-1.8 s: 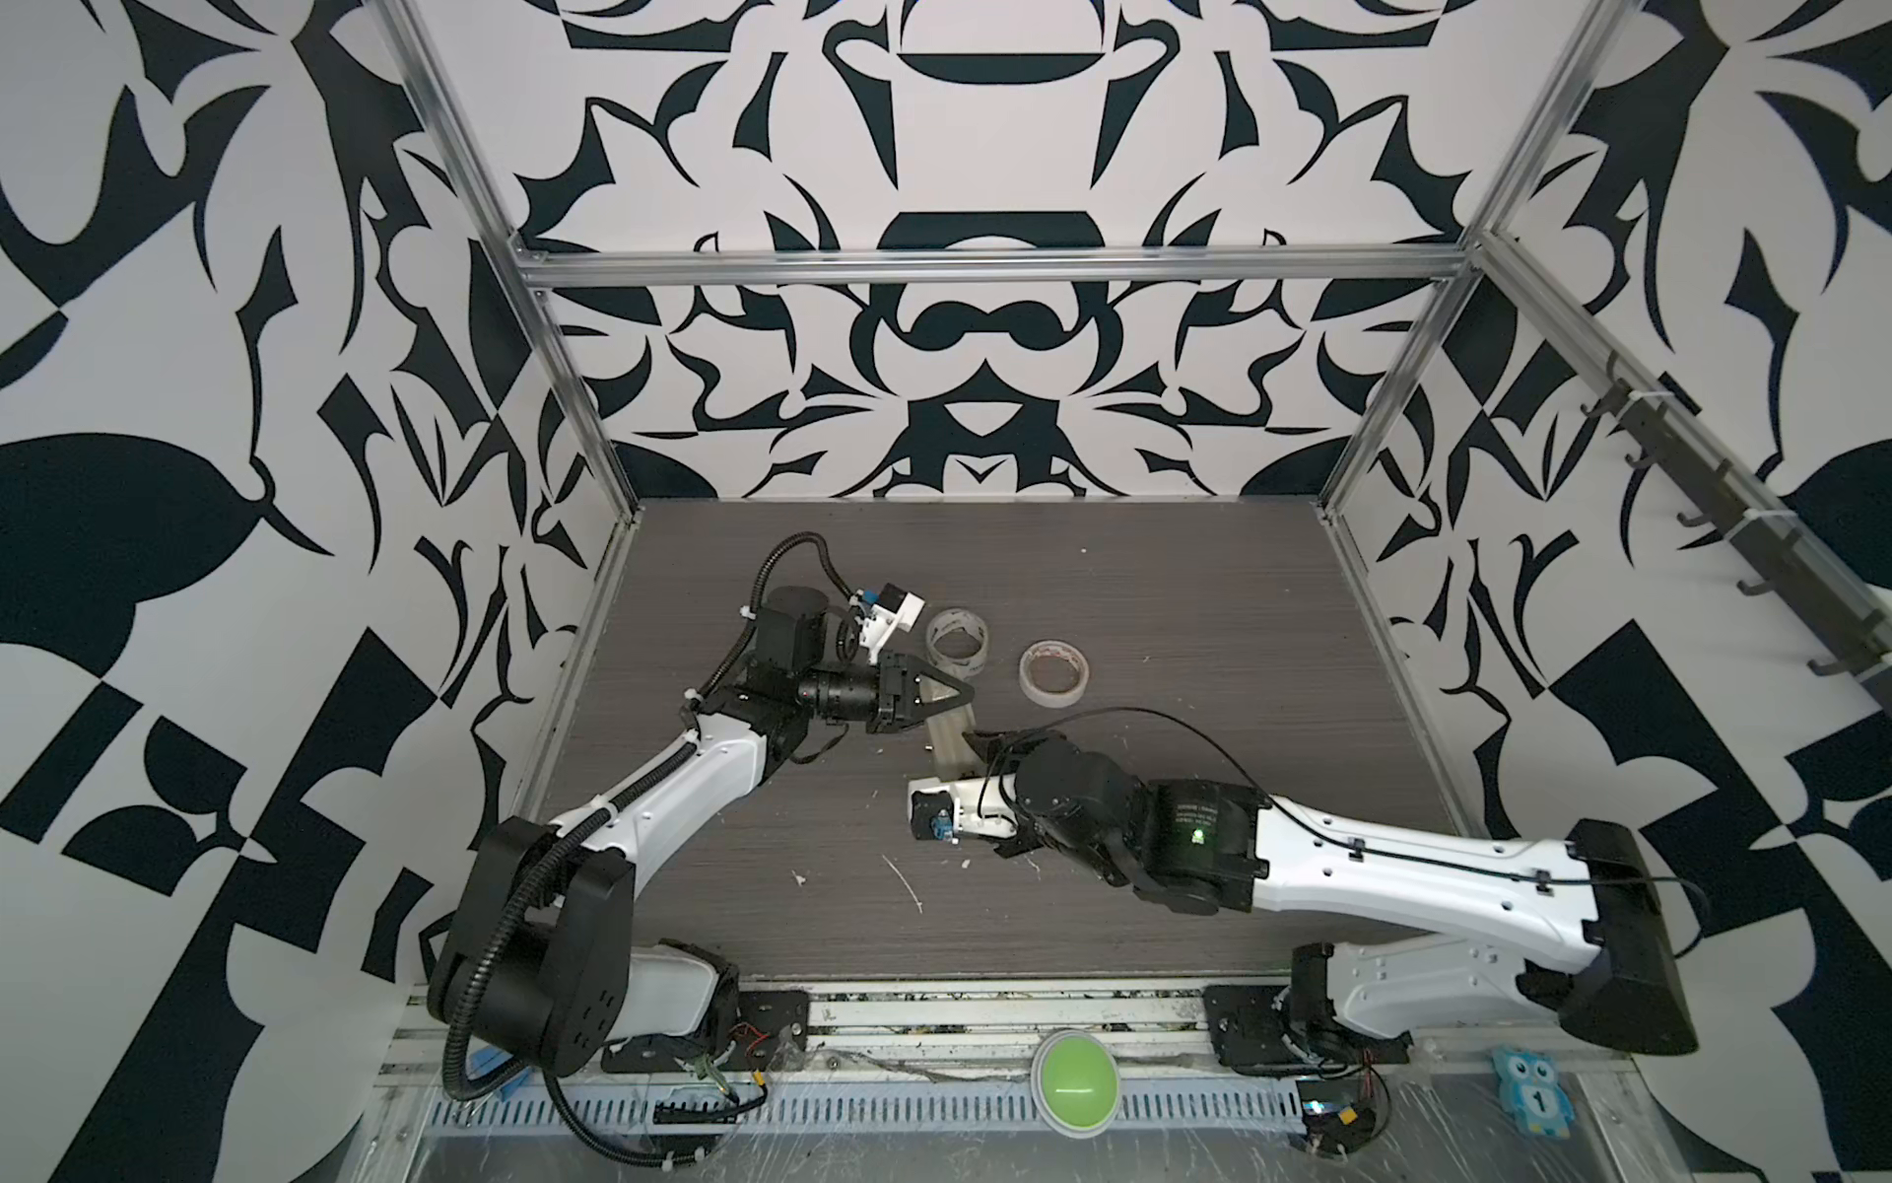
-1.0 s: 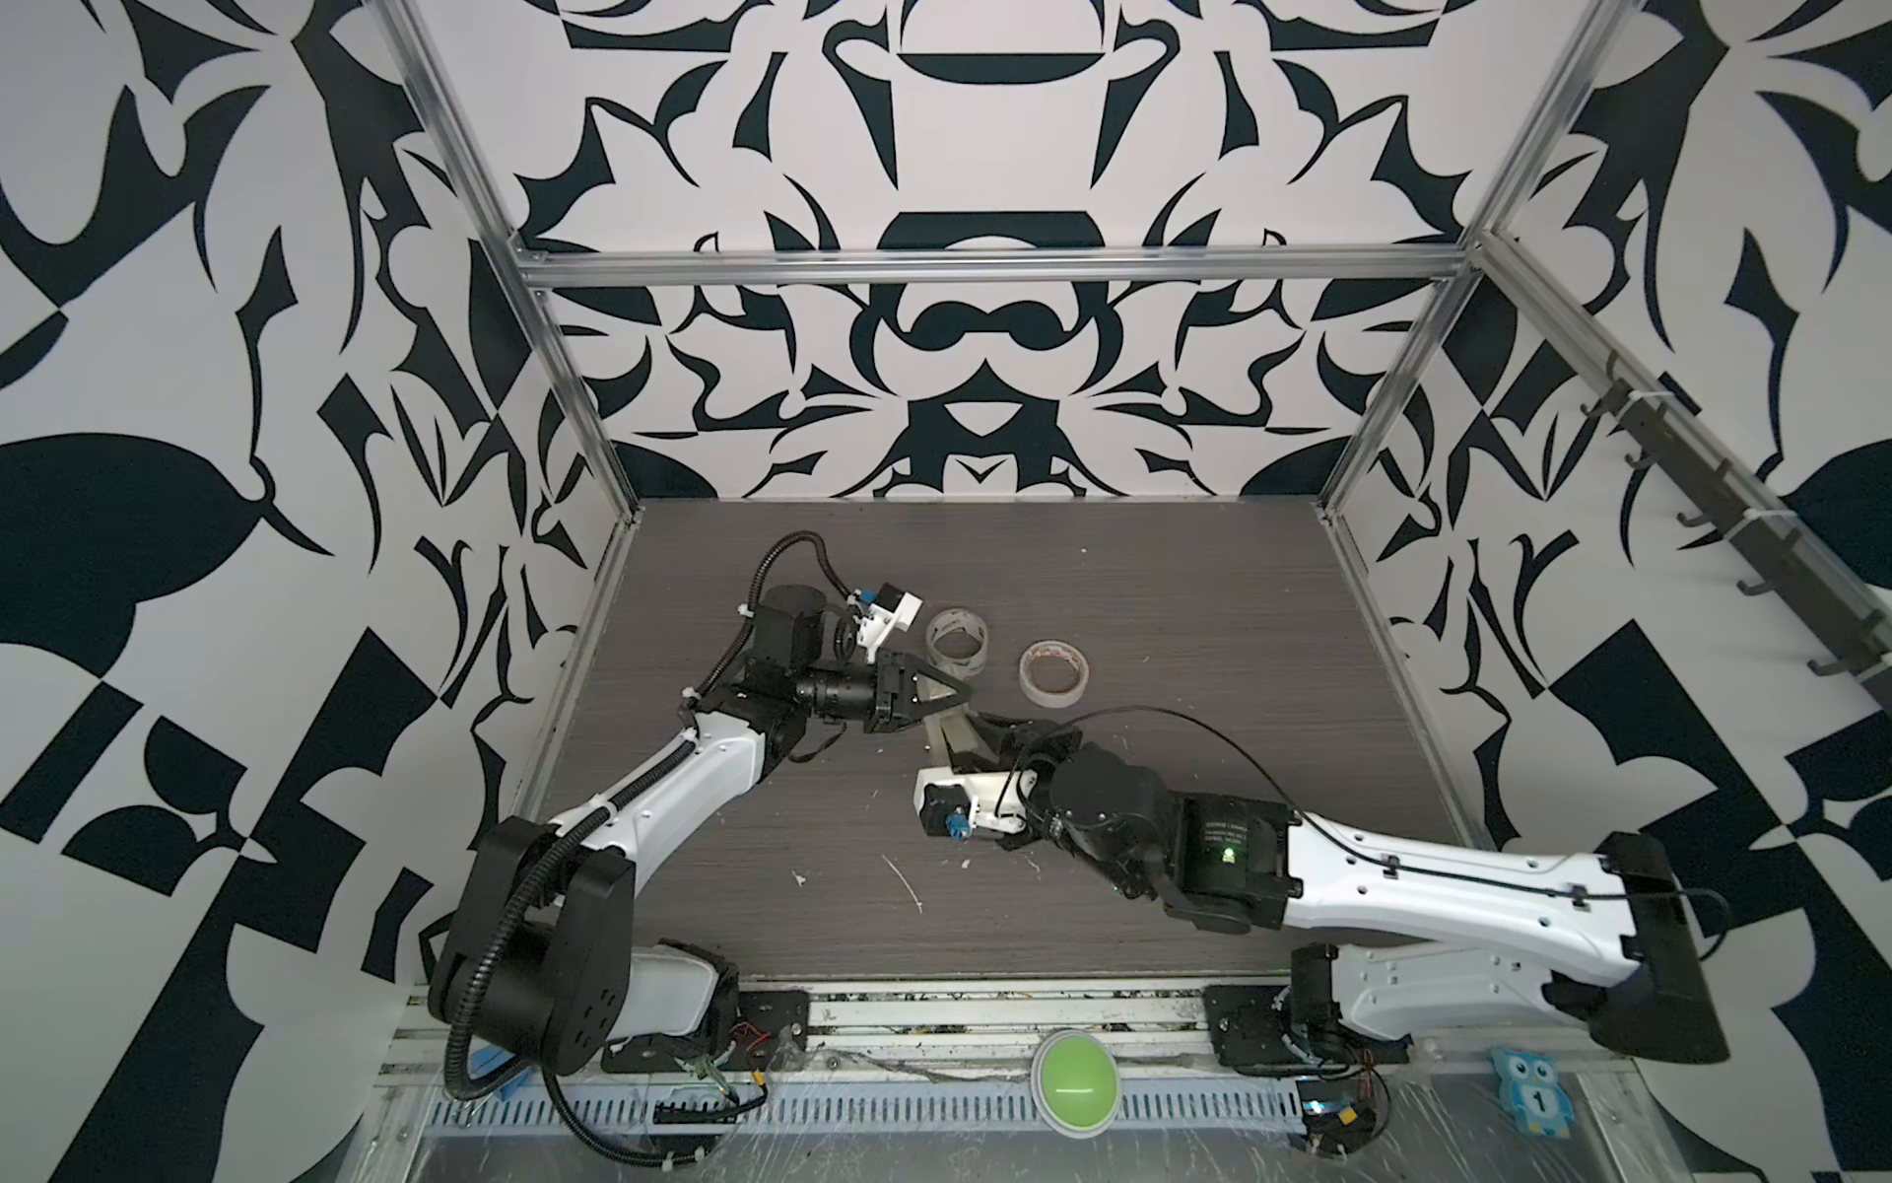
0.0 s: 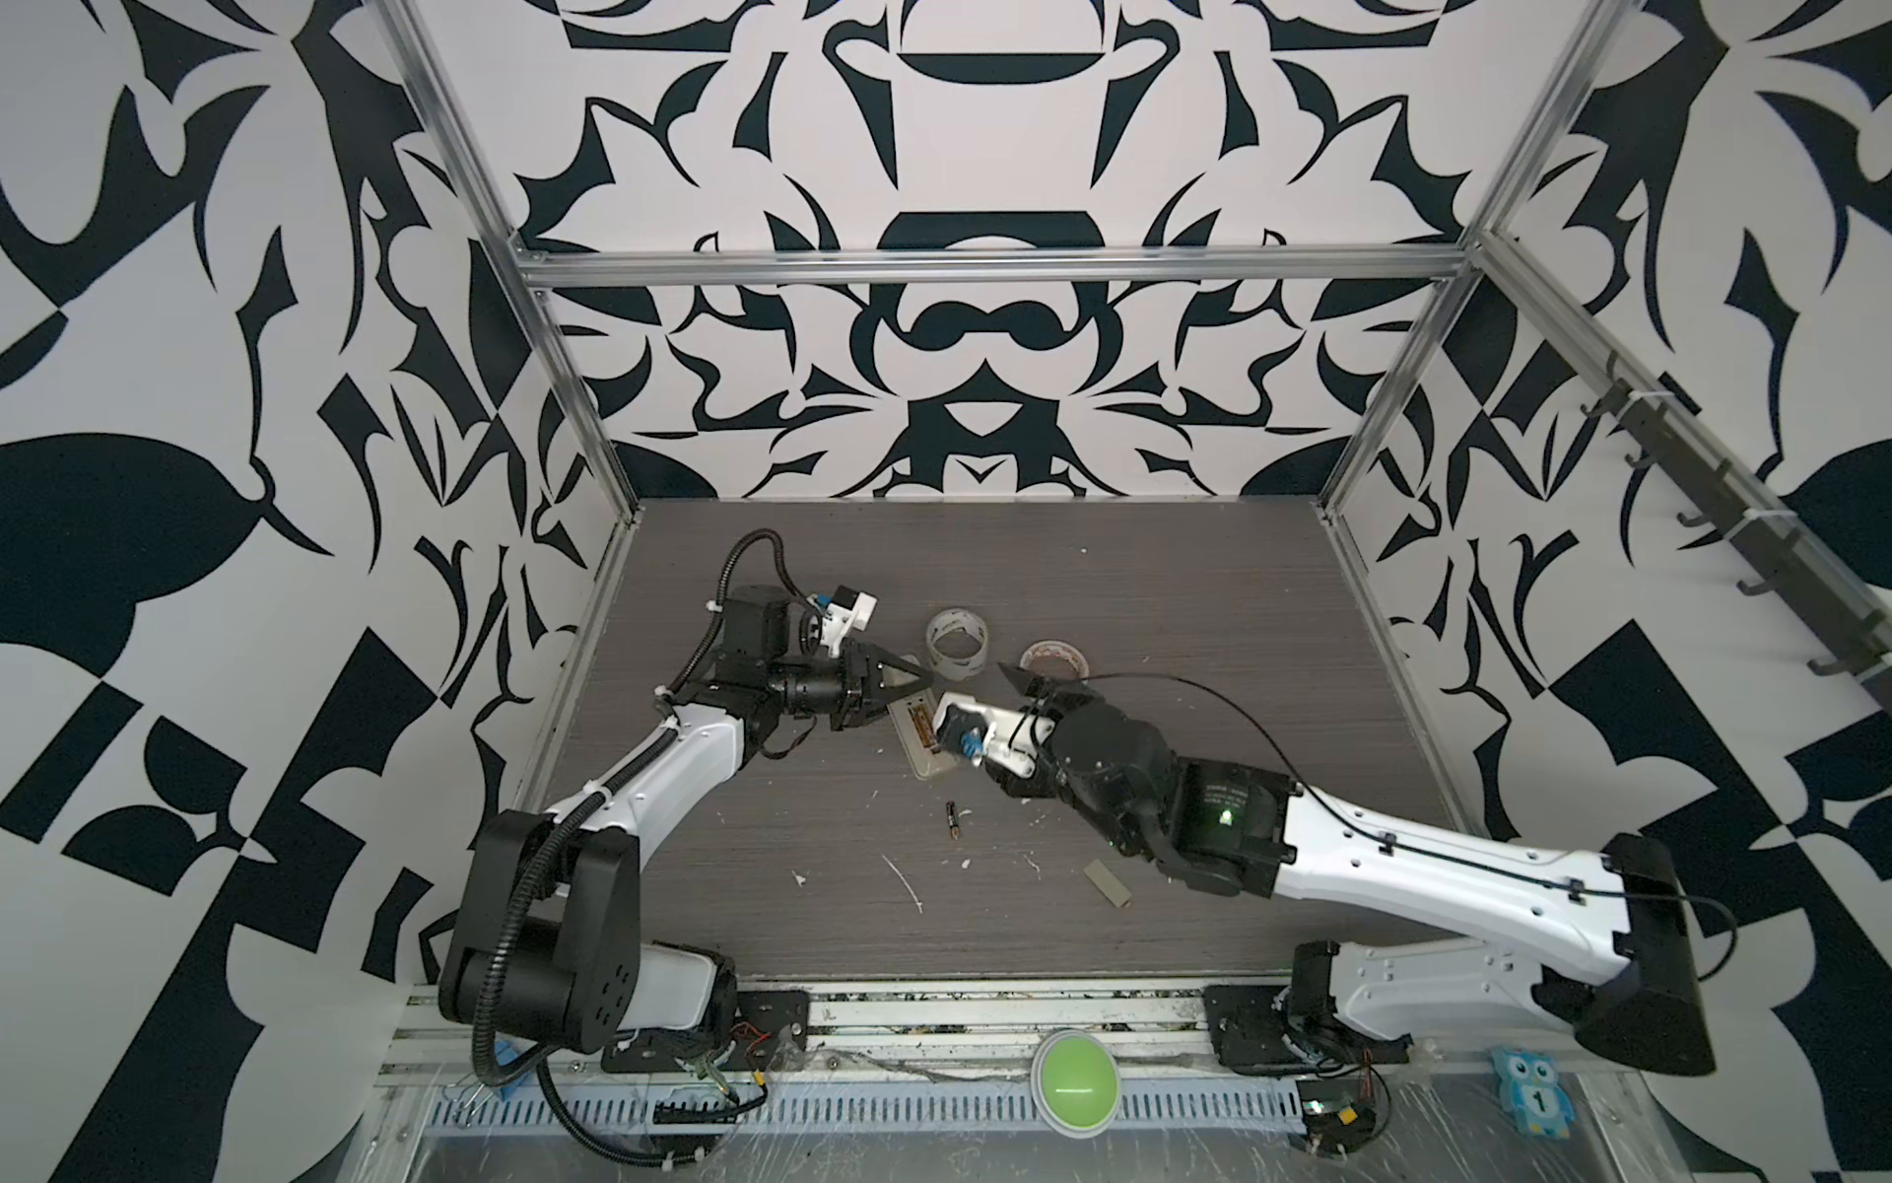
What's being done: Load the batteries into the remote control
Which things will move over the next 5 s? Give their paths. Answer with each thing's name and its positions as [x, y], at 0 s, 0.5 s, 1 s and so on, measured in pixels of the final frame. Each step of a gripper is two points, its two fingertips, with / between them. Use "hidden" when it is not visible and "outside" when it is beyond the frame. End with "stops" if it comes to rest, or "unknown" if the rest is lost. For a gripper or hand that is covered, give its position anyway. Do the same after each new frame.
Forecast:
beige remote control: [916, 728] [899, 739] [878, 754] [868, 768] stops
robot's left gripper: [926, 688]/[931, 680] [897, 701]/[905, 693] [866, 718]/[874, 709] [854, 732]/[862, 725] [847, 747]/[855, 741] [847, 745]/[854, 740] stops
robot's right gripper: [983, 711]/[1004, 663] [993, 721]/[1027, 675] [969, 782]/[1004, 748] [946, 810]/[979, 785] [944, 820]/[974, 799] [941, 824]/[967, 805] [941, 828]/[963, 811] [944, 832]/[961, 818] [951, 827]/[956, 823] [972, 836]/[976, 831] [941, 775]/[945, 769]

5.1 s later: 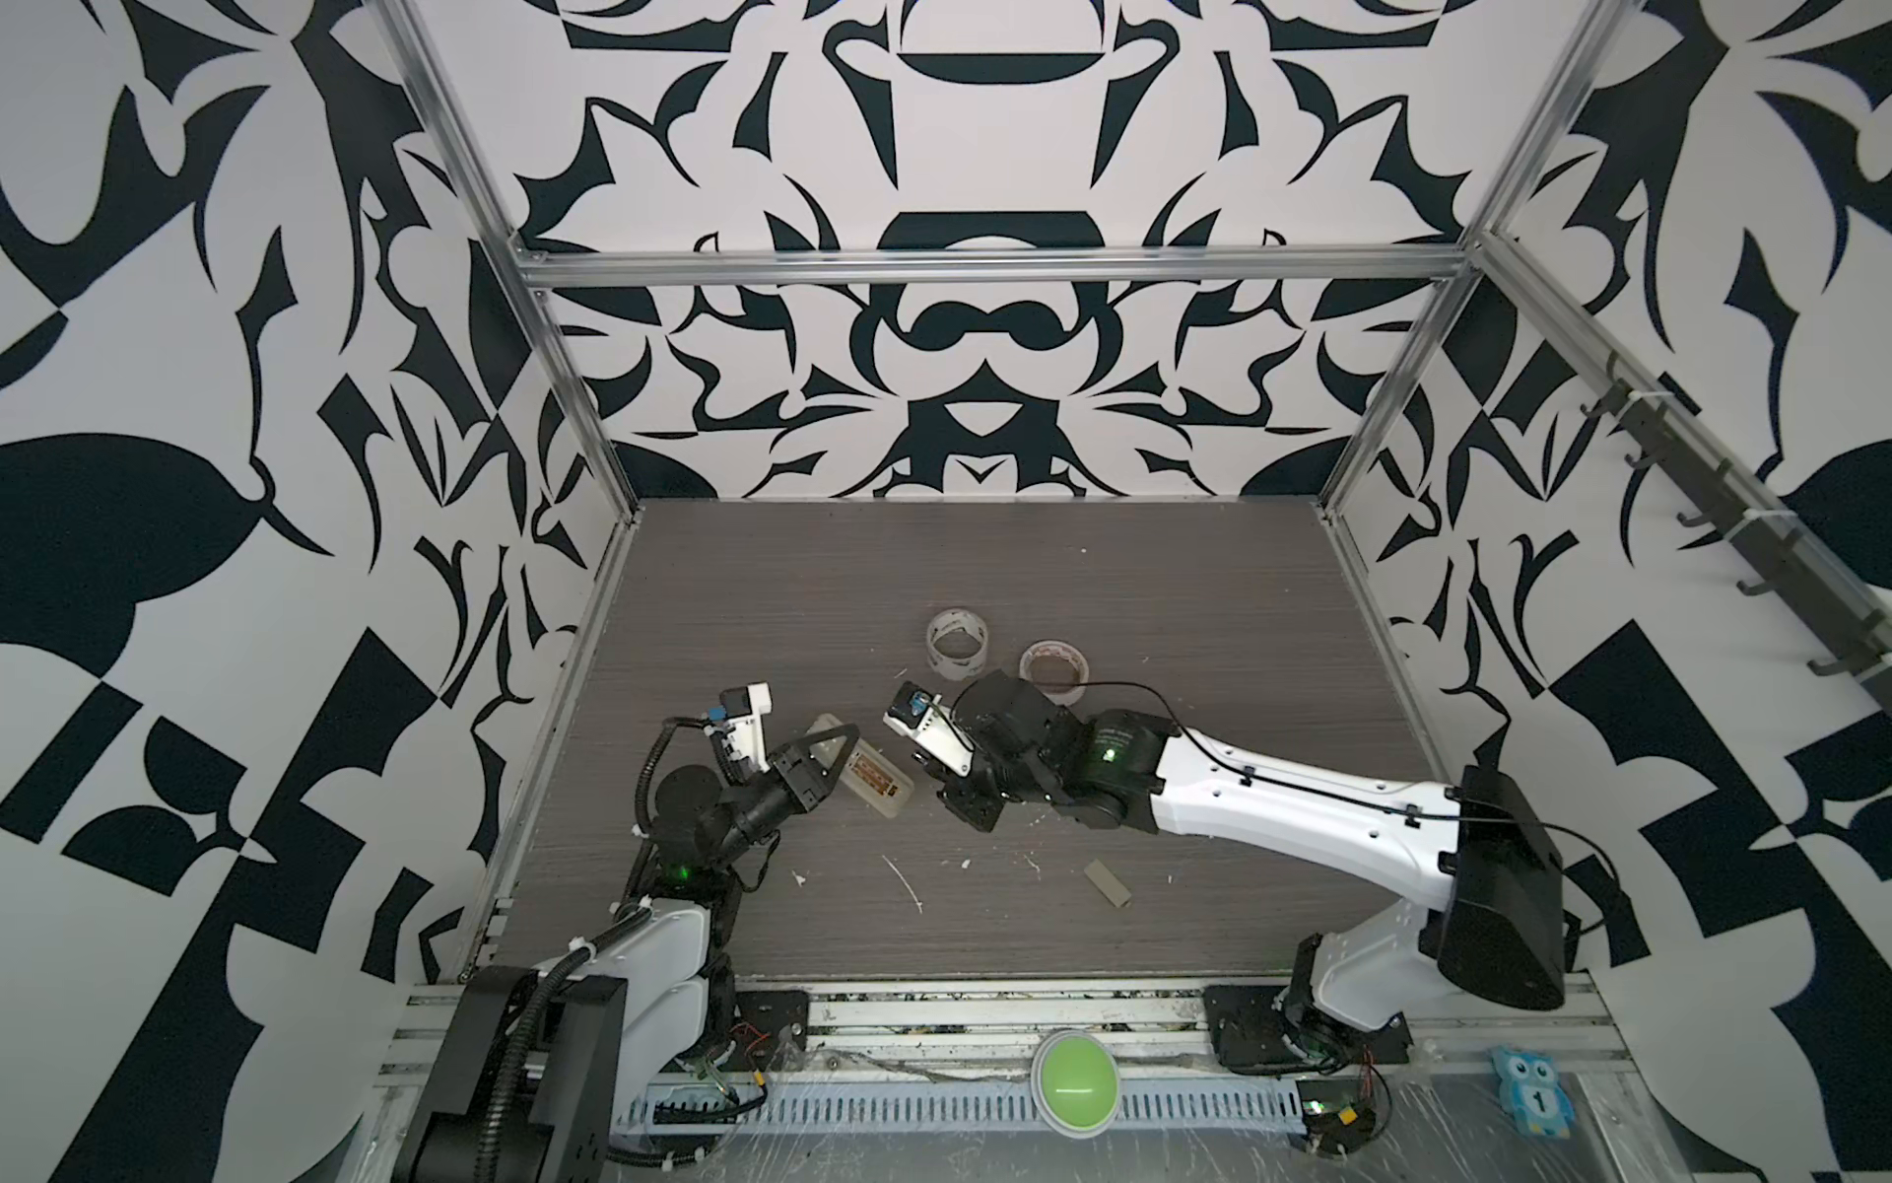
beige remote control: [860, 766] [860, 760] [860, 757] [860, 757] [860, 757] [861, 758] [869, 761] [881, 767] [890, 779] stops
robot's left gripper: [849, 731]/[855, 729] [850, 724]/[854, 721] [851, 720]/[856, 717] [852, 720]/[856, 716] [853, 720]/[857, 717] [853, 720]/[857, 717] [860, 725]/[862, 721] [875, 730]/[877, 727] [900, 751]/[901, 749] [905, 765]/[907, 762] [906, 766]/[907, 763]
robot's right gripper: [928, 771]/[932, 763] [900, 777]/[903, 770] [883, 773]/[886, 765] [882, 772]/[885, 764] [878, 771]/[883, 760] [873, 778]/[883, 757] [867, 754]/[883, 718] [950, 819]/[952, 768] [933, 844]/[928, 810] stops

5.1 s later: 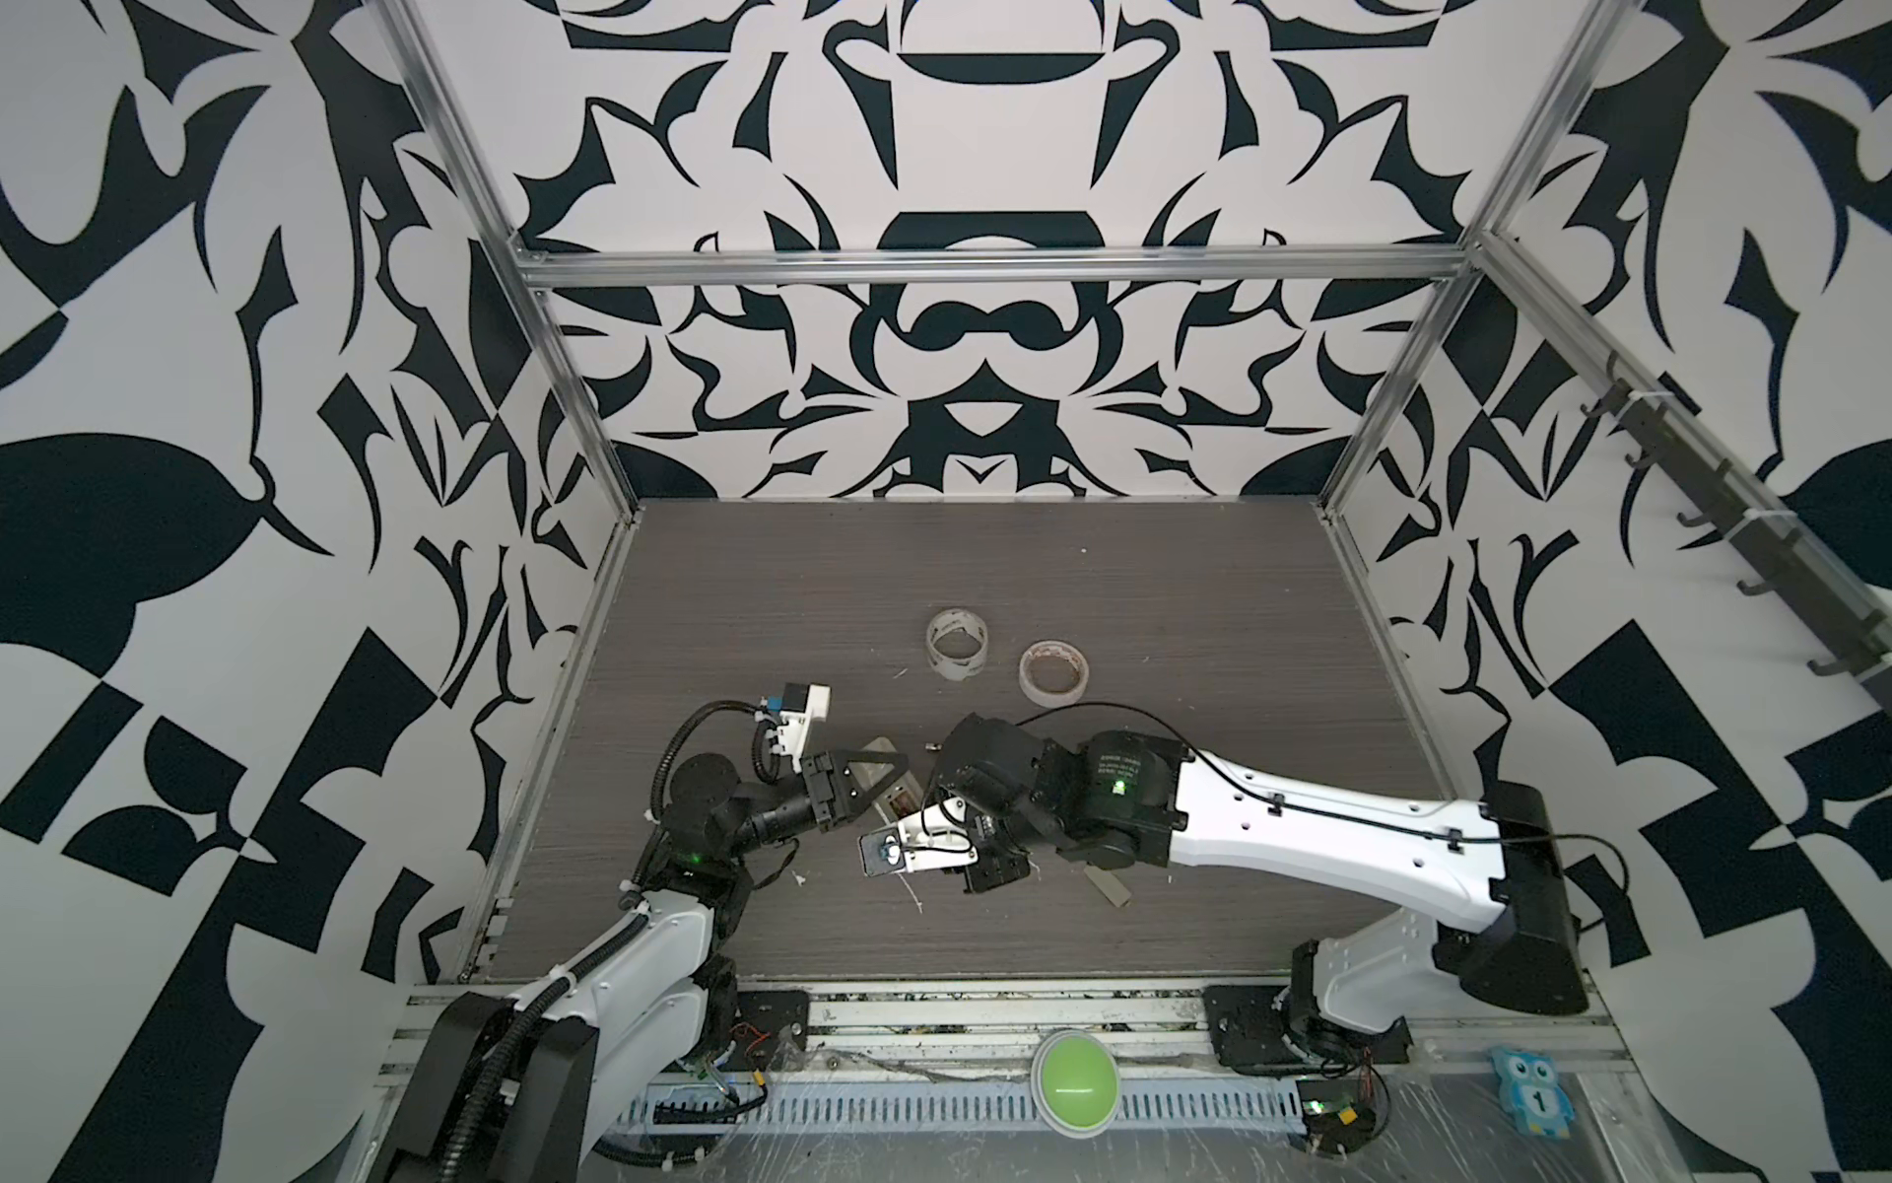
robot's left gripper: [906, 767]/[907, 763] [907, 768]/[909, 765] [908, 769]/[909, 766] [907, 768]/[909, 764] [905, 766]/[907, 762] [903, 766]/[905, 762] [904, 769]/[907, 765] [904, 770]/[907, 766] [903, 773]/[907, 769] [884, 770]/[890, 765] [863, 771]/[870, 766]
robot's right gripper: [928, 848]/[923, 824] [927, 846]/[924, 833] [926, 842]/[924, 832] [924, 836]/[922, 829] [921, 833]/[921, 831] [921, 835]/[917, 819] [915, 821]/[915, 816] [911, 824]/[911, 822] [912, 821]/[911, 813] [932, 740]/[947, 681] [925, 736]/[948, 686]

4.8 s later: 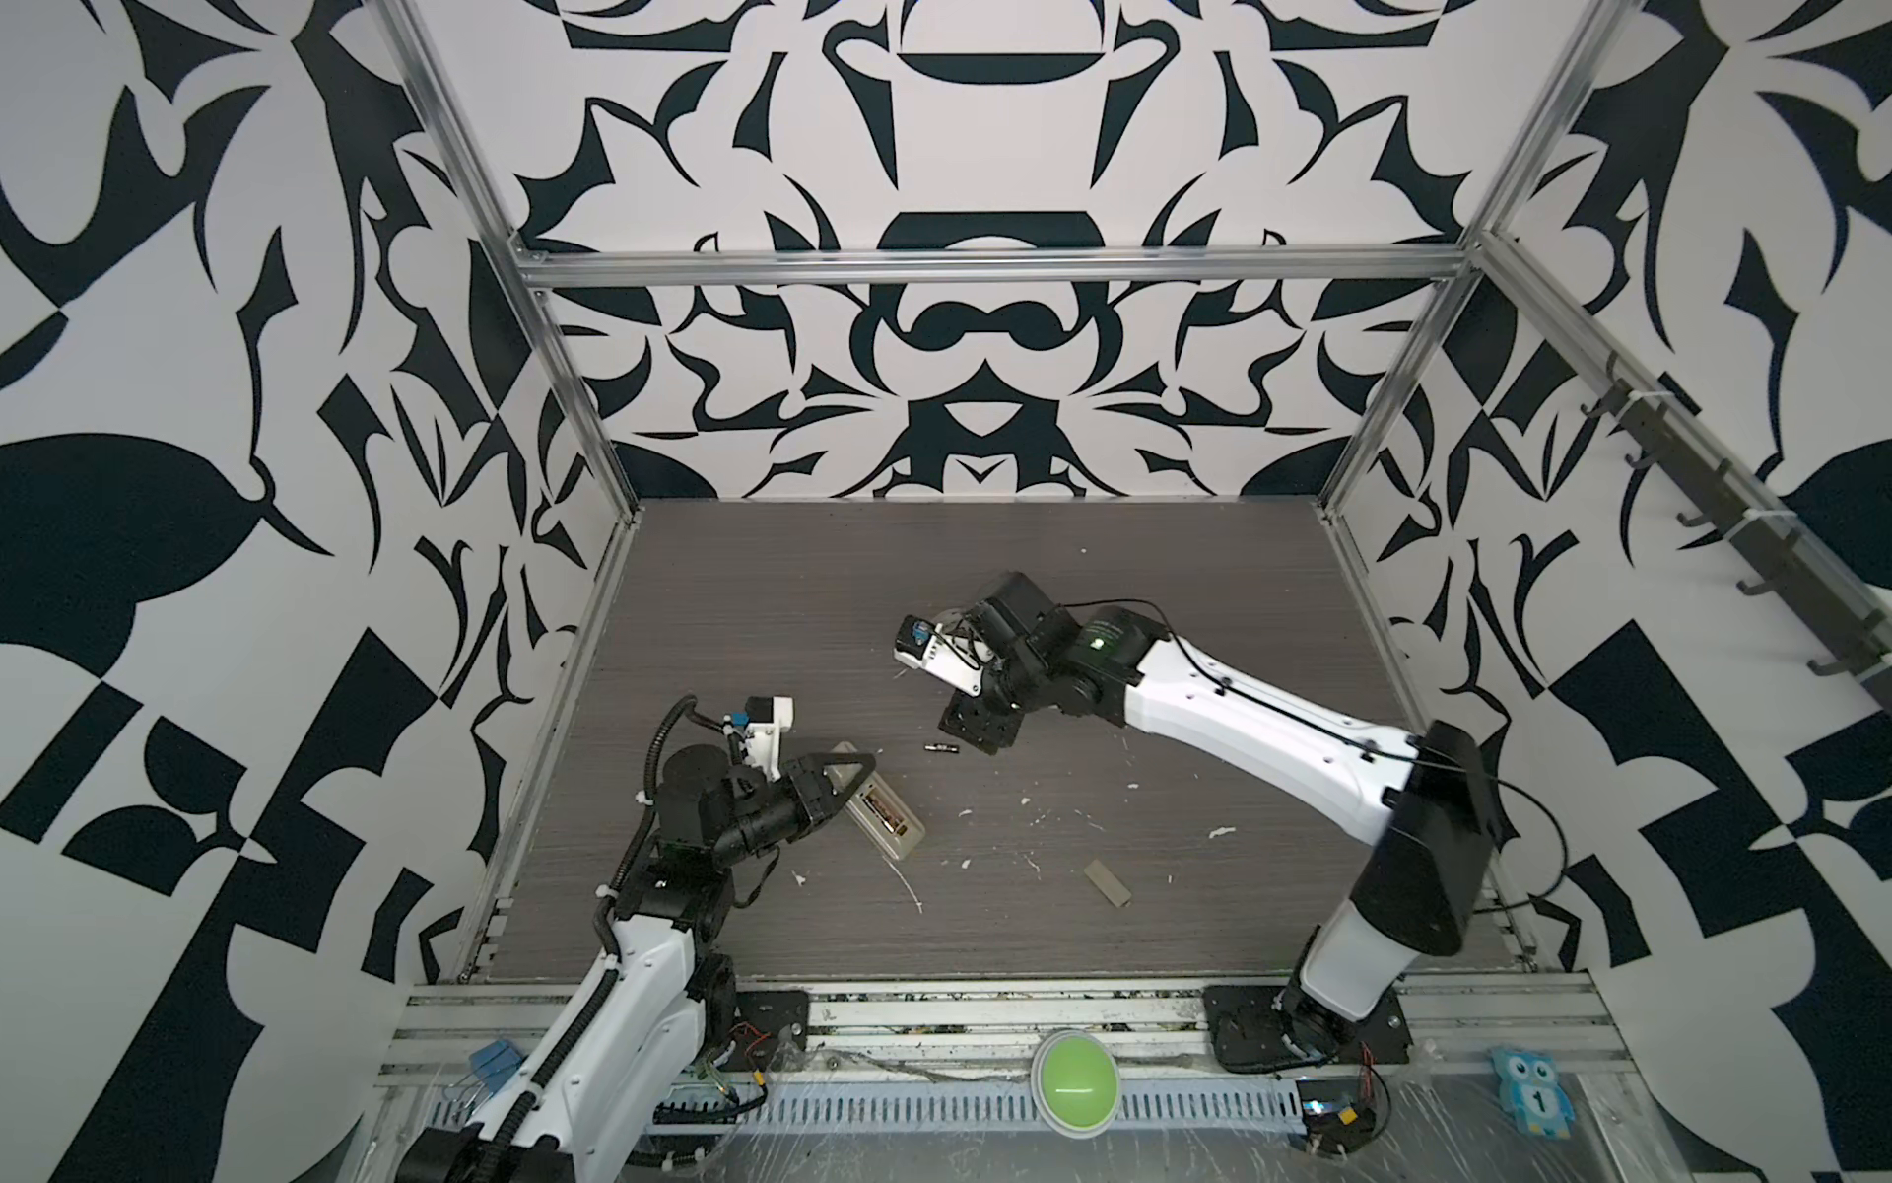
black and gold battery: [943, 748] [943, 748] hidden hidden hidden hidden hidden [884, 754] [876, 774] [870, 786] [868, 789]
robot's right gripper: [942, 729]/[965, 674] [909, 747]/[931, 701] [922, 762]/[940, 728] [930, 758]/[939, 740] [935, 753]/[937, 748] [938, 742]/[941, 737] [917, 714]/[921, 708] [884, 753]/[887, 747] [868, 775]/[872, 769] stops

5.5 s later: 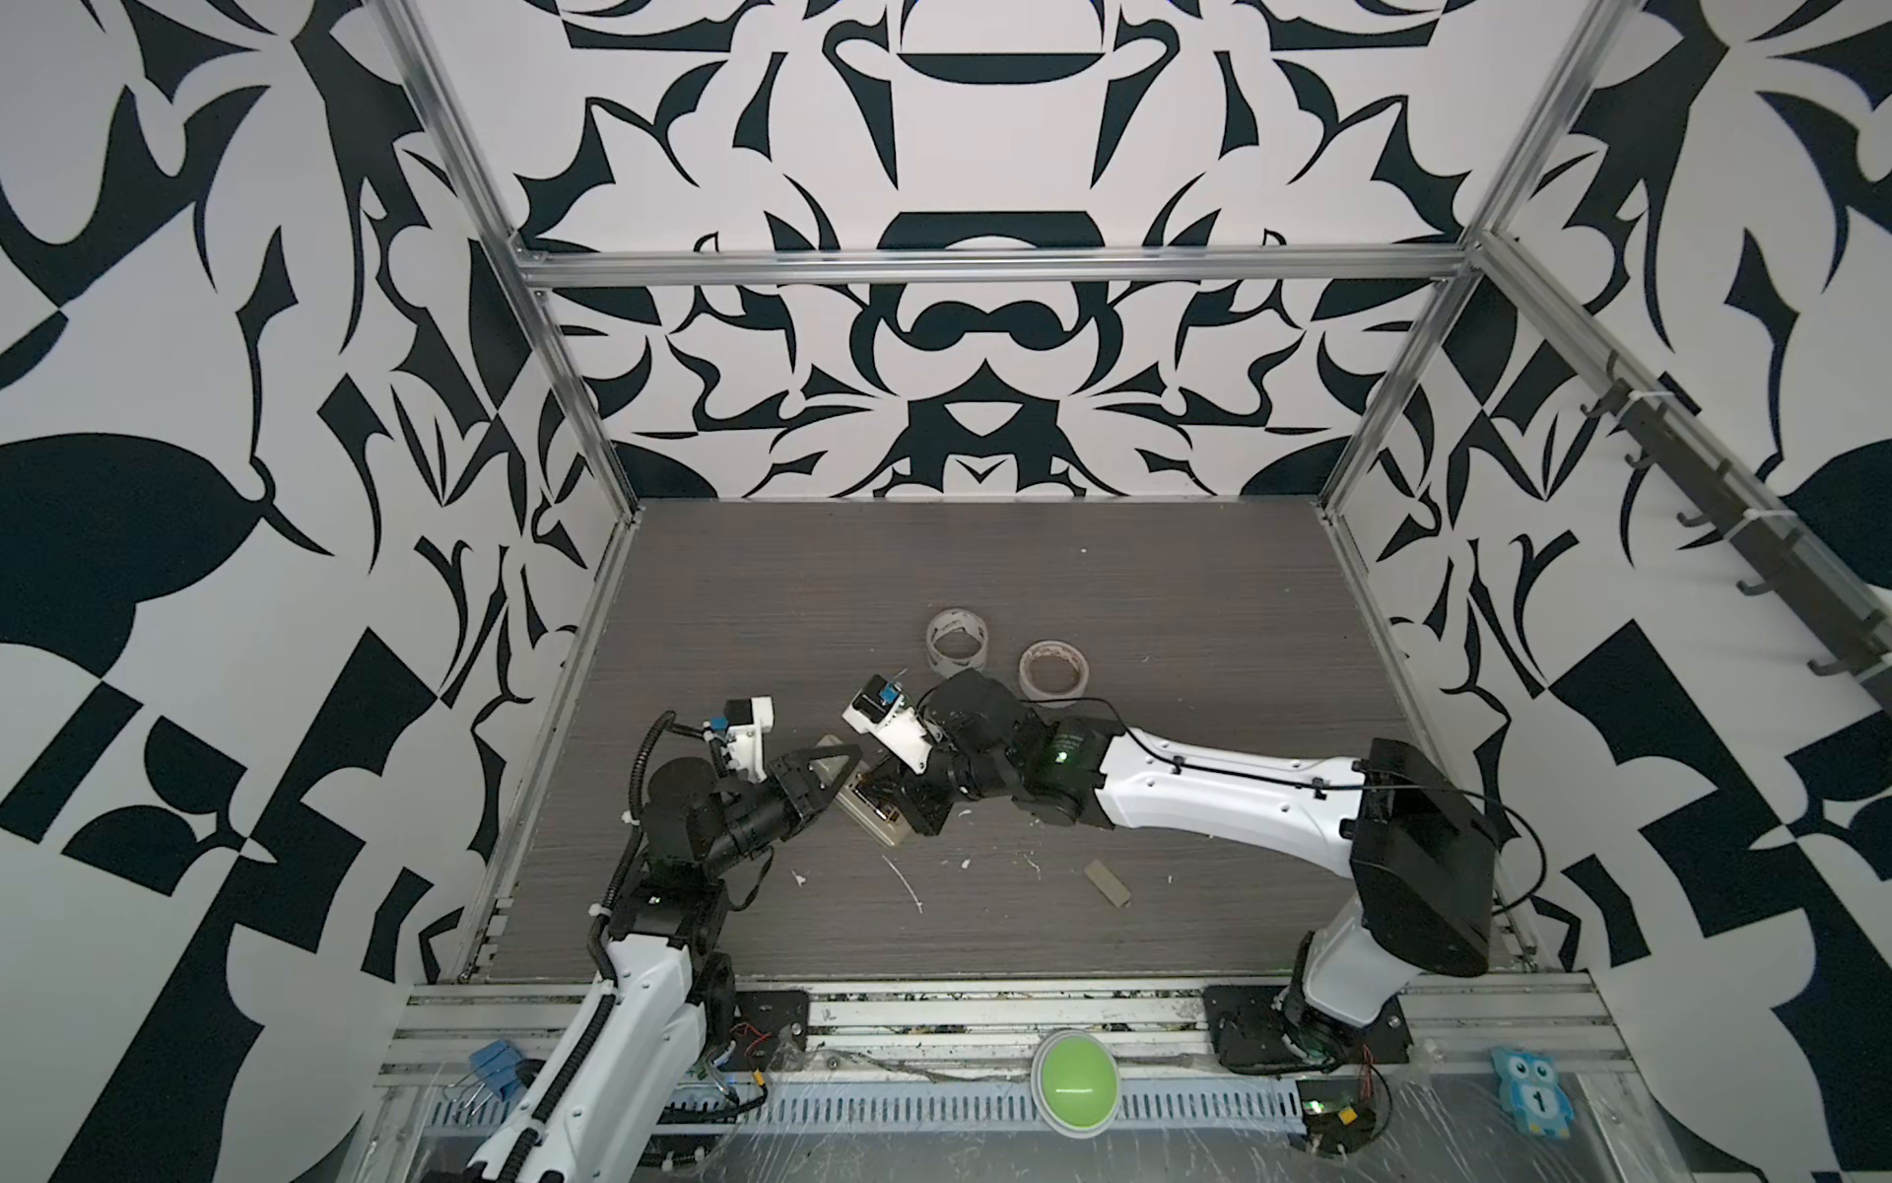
beige remote control: [866, 793] [863, 793] [863, 793] [870, 797] [874, 804] [898, 840] [912, 866] stops
black and gold battery: [878, 810] [875, 810] [875, 810] [881, 815] [884, 821] [904, 858] hidden hidden hidden hidden hidden
black and gold battery: [866, 793] [869, 795] [869, 796] [880, 806] [891, 815] [913, 852] hidden hidden hidden hidden hidden
robot's left gripper: [855, 758]/[860, 751] [854, 757]/[859, 751] [855, 757]/[859, 751] [859, 760]/[863, 755] [866, 767]/[870, 761] [897, 795]/[902, 790] [920, 824]/[925, 821] stops
robot's right gripper: [863, 789]/[866, 783] [860, 793]/[866, 783] [859, 795]/[868, 781] [868, 801]/[878, 779] [914, 813]/[919, 791] [935, 830]/[930, 788] [933, 885]/[919, 840] [925, 885]/[911, 843] stops

